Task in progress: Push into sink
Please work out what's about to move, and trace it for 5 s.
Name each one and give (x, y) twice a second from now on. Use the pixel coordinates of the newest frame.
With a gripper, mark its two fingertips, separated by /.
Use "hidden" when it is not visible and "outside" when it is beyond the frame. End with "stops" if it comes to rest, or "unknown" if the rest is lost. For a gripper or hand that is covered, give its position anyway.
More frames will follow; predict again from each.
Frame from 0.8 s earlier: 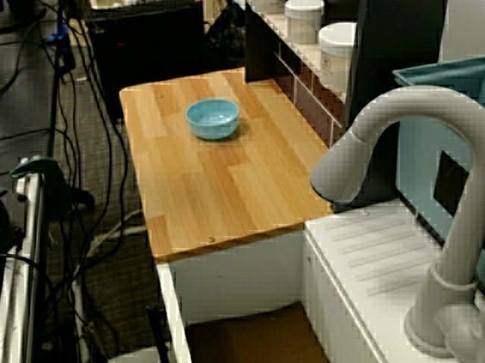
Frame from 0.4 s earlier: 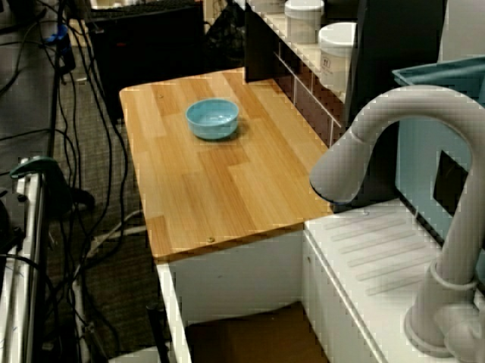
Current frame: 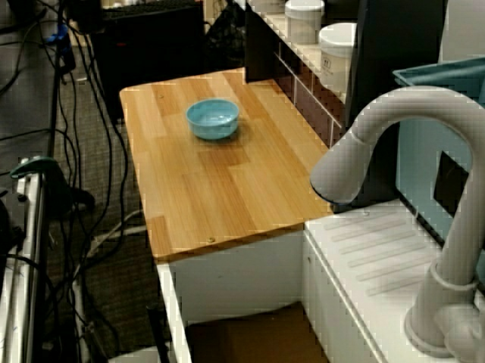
light blue bowl: (213, 119) (213, 119) (213, 119) (213, 119) (213, 119) (213, 119) (213, 119) (214, 119) (207, 131) (194, 169) (199, 197)
black robot gripper: (92, 32)/(80, 17) (131, 43)/(118, 28) (171, 55)/(156, 39) (193, 71)/(178, 54) (205, 91)/(188, 72) (216, 110)/(199, 90) (224, 130)/(207, 107) (228, 149)/(210, 123) (221, 170)/(205, 138) (205, 213)/(194, 177) (207, 258)/(197, 215)

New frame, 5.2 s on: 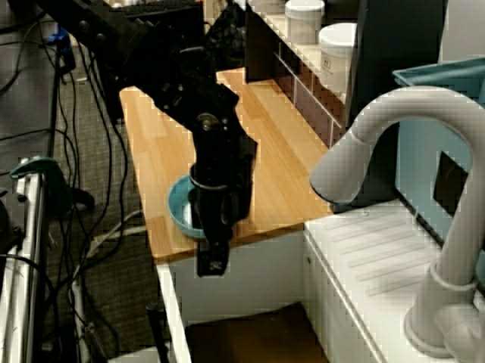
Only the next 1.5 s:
light blue bowl: (203, 206) (215, 255) (208, 274) (210, 274)
black robot gripper: (211, 275)/(200, 228) (207, 316)/(201, 272) (198, 330)/(194, 286) (198, 330)/(194, 286)

